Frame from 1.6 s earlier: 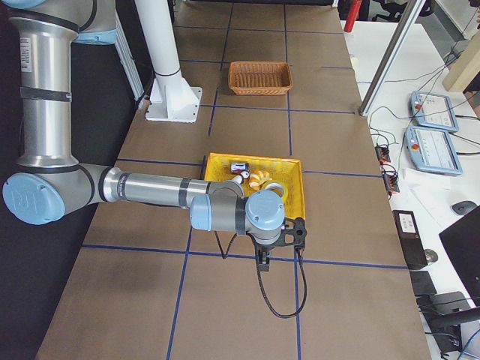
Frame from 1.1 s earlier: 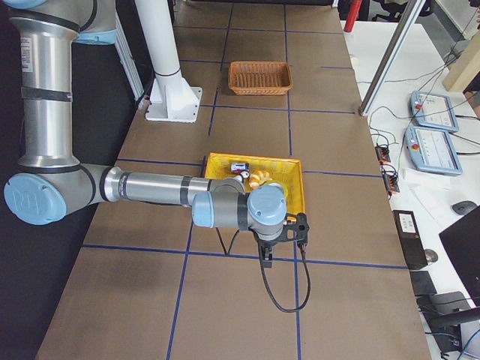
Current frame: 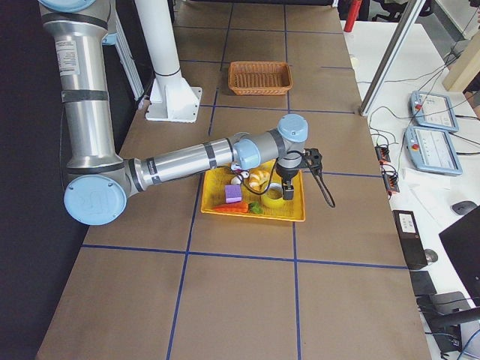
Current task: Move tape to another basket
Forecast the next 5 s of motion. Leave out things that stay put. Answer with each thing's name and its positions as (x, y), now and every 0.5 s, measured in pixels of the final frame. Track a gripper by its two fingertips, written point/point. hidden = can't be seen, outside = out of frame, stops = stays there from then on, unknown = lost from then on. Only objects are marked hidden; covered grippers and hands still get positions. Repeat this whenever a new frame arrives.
yellow tape roll: (274, 194) (274, 194) (274, 194) (274, 194) (274, 194) (275, 192) (276, 189) (284, 151) (281, 121) (272, 97) (263, 73)
robot's left gripper: outside/(271, 2) outside/(271, 2) outside/(272, 2) outside/(272, 2) outside/(272, 2) outside/(272, 2) outside/(272, 1) outside/(274, 1) (278, 9)/(277, 13) (276, 31)/(278, 31) (270, 38)/(275, 33)
robot's right gripper: (282, 176)/(285, 196) (282, 183)/(284, 202) (281, 182)/(281, 202) (277, 188)/(277, 207) (274, 194)/(274, 212) (272, 202)/(272, 207) (275, 196)/(275, 200) (282, 160)/(281, 164) (281, 122)/(280, 125) (273, 101)/(272, 104) (261, 85)/(261, 89)

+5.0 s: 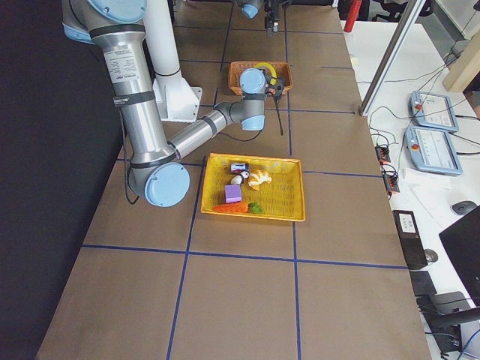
yellow tape roll: (264, 74) (247, 56) (239, 49) (233, 43) (226, 37) (226, 35) (228, 35) (231, 33) (235, 32) (240, 31) (245, 45)
robot's left gripper: (270, 38)/(275, 33) (260, 38)/(267, 28) (248, 32)/(256, 17) (239, 32)/(248, 17) (232, 34)/(241, 19) (229, 34)/(240, 19) (228, 32)/(236, 20) (230, 24)/(230, 24) (233, 21)/(233, 20) (245, 26)/(245, 26) (249, 46)/(249, 46)
robot's right gripper: (262, 86)/(262, 90) (248, 67)/(247, 71) (235, 53)/(235, 57) (228, 47)/(227, 51) (223, 44)/(223, 48) (222, 41)/(221, 45) (224, 40)/(223, 46) (226, 34)/(222, 52) (227, 34)/(223, 53) (240, 40)/(236, 61) (270, 58)/(265, 80)

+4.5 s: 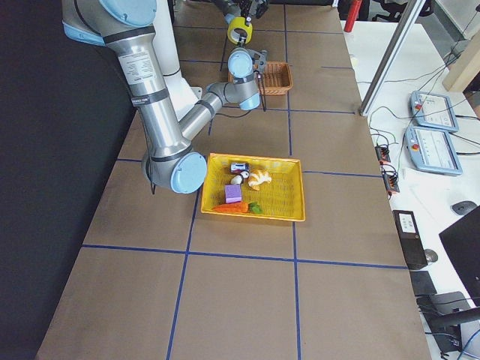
yellow tape roll: (240, 31) (245, 47) (251, 55) (256, 63) (255, 70) (255, 78) stops
robot's left gripper: (246, 28)/(246, 28) (249, 47)/(249, 47) (252, 59)/(252, 59) (258, 67)/(258, 67) (257, 76)/(257, 76) (257, 80)/(257, 82) (264, 61)/(262, 69) (273, 38)/(270, 45) (279, 20)/(276, 25) (282, 8)/(280, 13) (281, 1)/(280, 7)
robot's right gripper: (242, 41)/(238, 62) (272, 60)/(267, 82) (288, 93)/(287, 115) (292, 125)/(295, 146) (294, 142)/(299, 164) (292, 150)/(297, 171) (285, 164)/(292, 186) (266, 200)/(272, 224) (261, 217)/(264, 243) (257, 226)/(259, 252) (259, 227)/(259, 254)

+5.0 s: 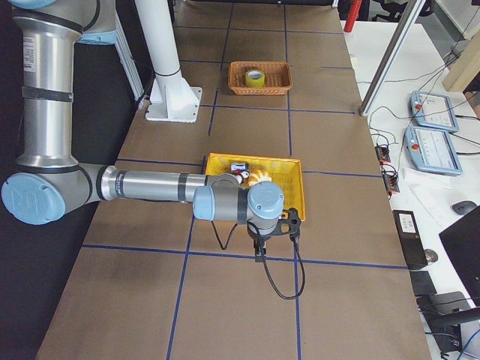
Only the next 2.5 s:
robot's left gripper: (282, 1)/(280, 7) outside outside stops

